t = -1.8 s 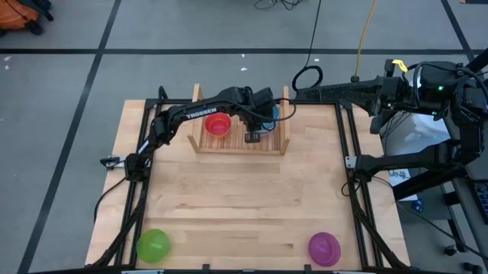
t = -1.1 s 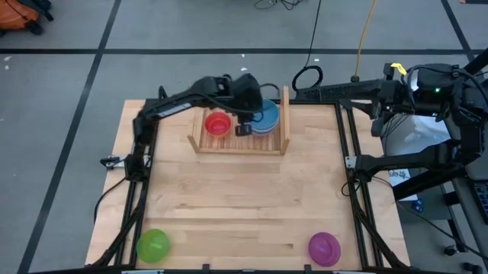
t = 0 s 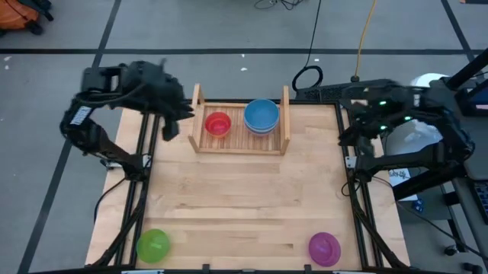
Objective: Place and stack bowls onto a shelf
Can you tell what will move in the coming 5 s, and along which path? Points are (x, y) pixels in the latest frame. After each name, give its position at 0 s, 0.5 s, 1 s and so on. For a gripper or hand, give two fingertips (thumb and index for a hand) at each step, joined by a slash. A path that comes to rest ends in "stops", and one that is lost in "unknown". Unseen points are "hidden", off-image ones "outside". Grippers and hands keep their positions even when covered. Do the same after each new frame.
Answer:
purple bowl: (324, 249) (324, 249) (324, 249) (324, 249) (324, 249) (324, 249) (324, 249) (313, 248) (289, 232) (263, 196) (246, 151)
robot's left gripper: (194, 110)/(195, 115) (178, 115)/(178, 120) (178, 120)/(178, 125) (178, 122)/(177, 127) (176, 123)/(176, 128) (174, 122)/(173, 128) (172, 122)/(172, 127) (172, 122)/(172, 127) (172, 122)/(172, 127) (171, 122)/(171, 127) (166, 120)/(165, 126)
robot's right gripper: (336, 143)/(337, 138) (332, 174)/(333, 170) (317, 203)/(317, 198) (321, 224)/(321, 218) (318, 237)/(317, 231) (318, 237)/(317, 231) (315, 240)/(315, 234) (312, 237)/(312, 237) (286, 228)/(286, 228) (260, 184)/(260, 184) (243, 135)/(243, 135)

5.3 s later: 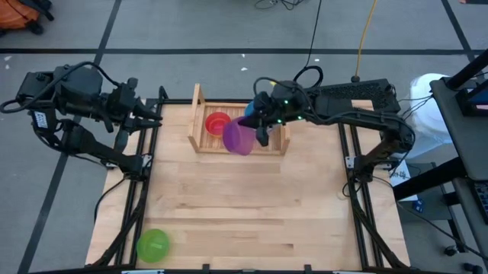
purple bowl: (239, 135) (215, 127) (217, 111) (224, 112) (227, 116) (240, 128) (248, 136) (254, 142) (261, 146) stops
robot's left gripper: (163, 120)/(163, 125) (163, 119)/(163, 124) (163, 119)/(163, 124) (165, 112)/(165, 118) (186, 112)/(186, 117) (211, 123)/(210, 129) (224, 139)/(222, 143) (227, 144)/(224, 148) (227, 162)/(225, 166) (238, 164)/(236, 169) (233, 159)/(230, 163)
robot's right gripper: (238, 121)/(238, 121) (213, 114)/(213, 114) (217, 96)/(217, 96) (223, 99)/(223, 99) (226, 105)/(226, 105) (236, 117)/(236, 117) (242, 123)/(242, 123) (247, 133)/(247, 133) (259, 137)/(259, 137) (260, 138)/(260, 138) (263, 144)/(263, 144)

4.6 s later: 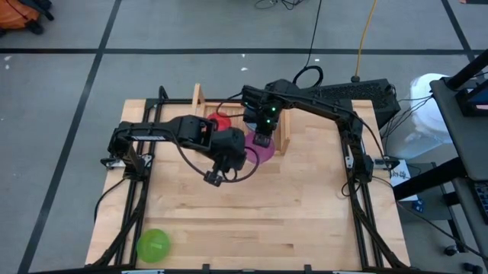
purple bowl: (259, 148) (260, 151) (260, 153) (261, 153) (262, 154) (260, 151) (258, 141) (257, 141) (257, 149) (259, 160) (264, 168)
robot's left gripper: (238, 161)/(236, 166) (234, 156)/(231, 160) (232, 154)/(232, 159) (237, 155)/(236, 160) (241, 157)/(239, 161) (232, 145)/(234, 149) (233, 147)/(237, 149) (233, 145)/(237, 147) (239, 156)/(241, 160) (236, 174)/(235, 179) (238, 180)/(236, 184)
robot's right gripper: (261, 139)/(261, 139) (263, 146)/(263, 146) (263, 144)/(263, 144) (263, 144)/(263, 144) (263, 144)/(263, 144) (263, 143)/(263, 143) (266, 130)/(266, 130) (259, 129)/(259, 129) (258, 133)/(258, 133) (258, 146)/(258, 146) (261, 157)/(261, 157)

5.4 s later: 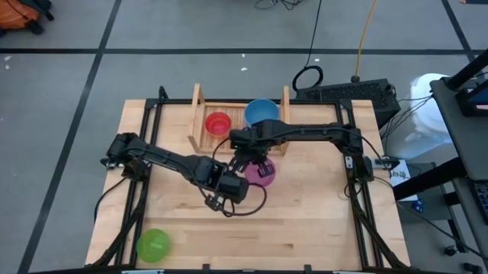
purple bowl: (260, 171) (255, 169) (250, 162) (253, 164) (253, 170) (252, 169) (250, 168) (248, 168) (249, 171) (251, 174) (251, 177)
robot's left gripper: (238, 182)/(235, 186) (237, 181)/(235, 185) (231, 169)/(229, 174) (233, 169)/(231, 173) (237, 168)/(234, 171) (239, 172)/(236, 175) (238, 172)/(235, 175) (233, 170)/(230, 174) (236, 174)/(232, 177) (237, 178)/(234, 181) (238, 177)/(235, 180)
robot's right gripper: (252, 161)/(252, 161) (250, 157)/(250, 157) (245, 149)/(245, 149) (248, 151)/(248, 151) (245, 155)/(245, 155) (244, 156)/(244, 156) (244, 153)/(244, 153) (245, 155)/(245, 155) (244, 161)/(244, 161) (242, 162)/(242, 162) (242, 165)/(242, 165)

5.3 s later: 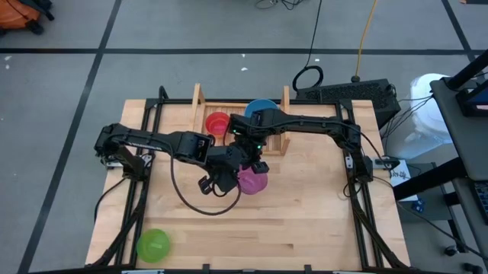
purple bowl: (252, 178) (252, 179) (251, 178) (250, 176) (249, 174) (250, 174) (249, 170) (249, 169) (249, 165) (249, 153) (238, 131)
robot's left gripper: (237, 181)/(234, 184) (237, 183)/(233, 185) (237, 179)/(234, 182) (237, 178)/(234, 181) (237, 178)/(234, 182) (232, 181)/(228, 184) (237, 174)/(234, 177) (236, 174)/(233, 177) (234, 170)/(231, 174) (225, 160)/(223, 164) (209, 134)/(210, 138)
robot's right gripper: (242, 168)/(242, 168) (242, 170)/(242, 170) (241, 167)/(241, 167) (241, 164)/(241, 164) (241, 164)/(241, 164) (242, 163)/(242, 163) (241, 161)/(241, 161) (241, 159)/(241, 159) (242, 154)/(242, 154) (245, 141)/(245, 141) (237, 118)/(237, 118)

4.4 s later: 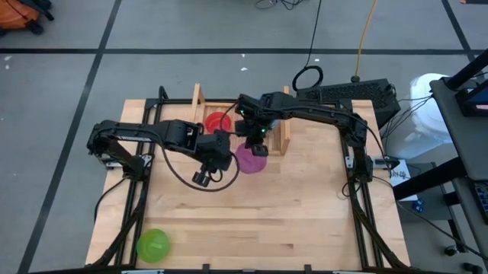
purple bowl: (251, 158) (239, 134) (233, 119) (221, 117) (217, 119) (218, 119) (220, 119) (219, 123) stops
human hand: outside outside outside outside outside outside outside (239, 271)/(235, 263) (243, 271)/(240, 264) (259, 272)/(257, 268) outside
robot's left gripper: (226, 163)/(224, 168) (212, 138)/(212, 143) (198, 126)/(199, 130) (187, 123)/(188, 127) (182, 123)/(183, 127) (181, 122)/(182, 127) (181, 123)/(182, 127) (181, 123)/(182, 127) (181, 123)/(182, 127) (175, 131)/(176, 135) (156, 177)/(157, 181)
robot's right gripper: (246, 147)/(246, 147) (236, 121)/(236, 121) (231, 104)/(231, 104) (217, 95)/(217, 95) (215, 107)/(215, 107) (220, 102)/(220, 102) (221, 104)/(221, 104) (220, 110)/(220, 109) (219, 109)/(219, 105) (229, 83)/(229, 78) (266, 73)/(267, 68)

